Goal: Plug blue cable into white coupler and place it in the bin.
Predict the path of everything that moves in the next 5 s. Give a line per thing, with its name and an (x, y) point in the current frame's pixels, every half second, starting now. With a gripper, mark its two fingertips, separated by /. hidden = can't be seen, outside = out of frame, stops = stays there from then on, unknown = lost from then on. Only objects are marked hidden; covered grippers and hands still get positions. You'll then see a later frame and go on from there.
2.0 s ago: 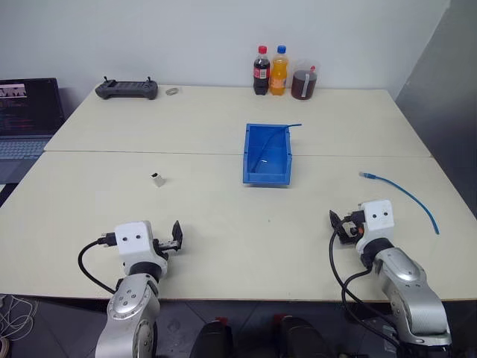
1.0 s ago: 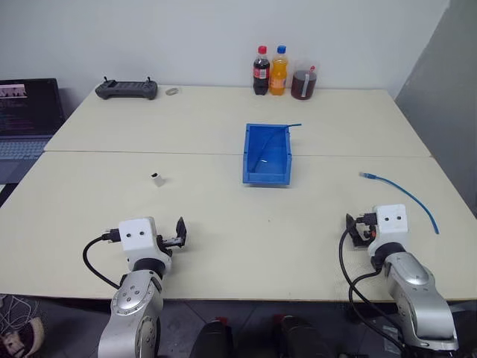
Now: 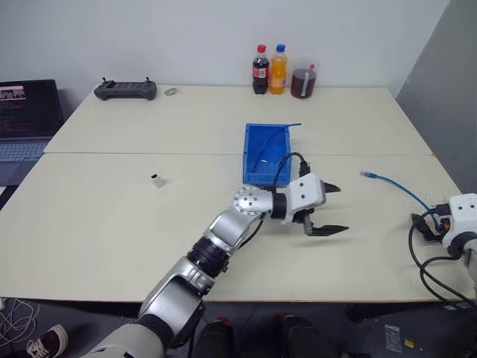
blue ethernet cable: (404, 192) (404, 191) (397, 189) (364, 190) (293, 198) (240, 212) (239, 213) (239, 213) (239, 213) (239, 213) (243, 210)
left gripper: (341, 189)/(349, 227) (339, 195)/(349, 232) (332, 186)/(345, 220) (306, 190)/(323, 222) (231, 214)/(257, 237) (180, 238)/(215, 250) (175, 234)/(209, 244) (178, 219)/(201, 239) (192, 206)/(206, 228) (193, 219)/(196, 226) (202, 218)/(204, 222)
right gripper: (411, 213)/(449, 204) (414, 210)/(441, 209) (417, 210)/(423, 209) (385, 209)/(389, 206) (320, 206)/(322, 202) (266, 219)/(268, 216) (261, 226)/(272, 210) (275, 228)/(283, 206) (280, 230)/(288, 207) (283, 229)/(294, 207) (284, 226)/(295, 205)

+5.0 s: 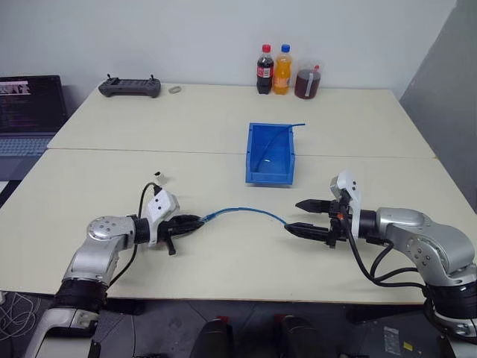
blue ethernet cable: (243, 210) (273, 199) (302, 189) (325, 183) (326, 185) (327, 185) (326, 186) (326, 188) stops
left gripper: (202, 218)/(204, 222) (223, 218)/(226, 222) (244, 218)/(247, 222) (261, 219)/(265, 222) (263, 219)/(267, 223) (264, 217)/(267, 222) (262, 216)/(266, 221) (263, 217)/(266, 222) stops
right gripper: (284, 226)/(295, 205) (274, 222)/(284, 206) (265, 219)/(272, 207) (258, 215)/(264, 207) (261, 214)/(264, 209) (263, 216)/(265, 212) (263, 216)/(265, 212) (265, 213)/(267, 210) (265, 215)/(267, 212) stops

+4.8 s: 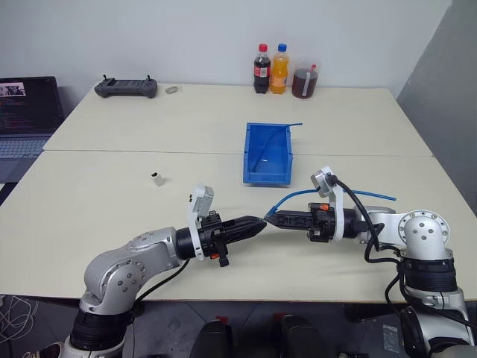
blue ethernet cable: (323, 191) (323, 189) (329, 177) (327, 171) (326, 166) (328, 166) (330, 167) (330, 168) (320, 166) (309, 172) (301, 184)
small white coupler: (158, 180) (158, 180) (158, 180) (158, 180) (158, 180) hidden hidden hidden (242, 228) (243, 230) (245, 232)
left gripper: (263, 219)/(267, 223) (259, 220)/(265, 227) (218, 208)/(239, 220) (170, 202)/(200, 202) (140, 195)/(177, 184) (142, 190)/(174, 176) (151, 186)/(169, 178) (158, 180)/(171, 176) (210, 207)/(219, 212) (245, 227)/(250, 239) (246, 229)/(251, 241)
right gripper: (264, 219)/(267, 215) (265, 216)/(268, 213) (268, 205)/(271, 201) (267, 199)/(270, 196) (268, 195)/(271, 191) (269, 195)/(272, 191) (271, 196)/(274, 192) (271, 197)/(274, 193) (262, 200)/(265, 195) (254, 209)/(257, 204) (251, 223)/(254, 217)

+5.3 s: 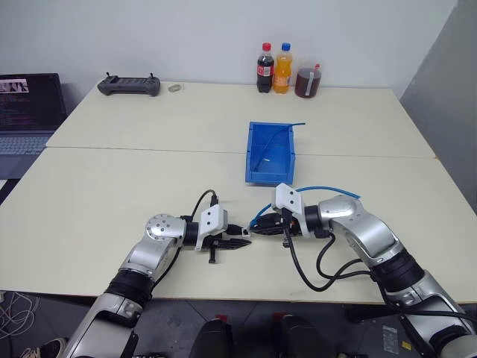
blue ethernet cable: (296, 191) (293, 192) (290, 192) (288, 190) (285, 188) (274, 180) (293, 168) (290, 178) (282, 185) stops
right gripper: (250, 230)/(252, 225) (248, 232)/(250, 226) (245, 233)/(248, 227) (244, 233)/(246, 227) (243, 233)/(245, 227) (233, 230)/(235, 223) (249, 218)/(251, 210) (248, 231)/(249, 223) (245, 237)/(246, 229) stops

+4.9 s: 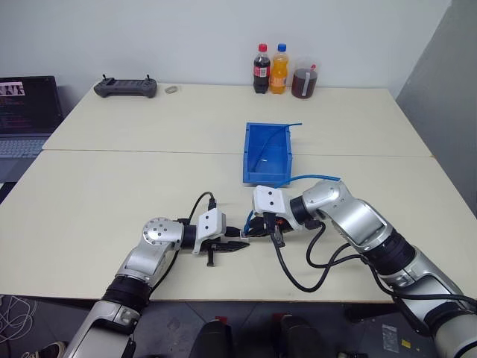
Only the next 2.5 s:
blue ethernet cable: (280, 185) (275, 187) (274, 188) (284, 177) (308, 138) (319, 105)
small white coupler: (244, 235) (242, 236) (241, 236) (245, 226) (259, 186) (268, 148)
left gripper: (245, 232)/(250, 244) (243, 233)/(248, 245) (242, 233)/(247, 245) (237, 221)/(247, 241) (228, 195)/(248, 220) (222, 182)/(250, 200)
right gripper: (244, 236)/(245, 228) (239, 237)/(241, 229) (239, 239)/(241, 230) (244, 223)/(246, 216) (260, 177)/(263, 173) (269, 141)/(272, 137)

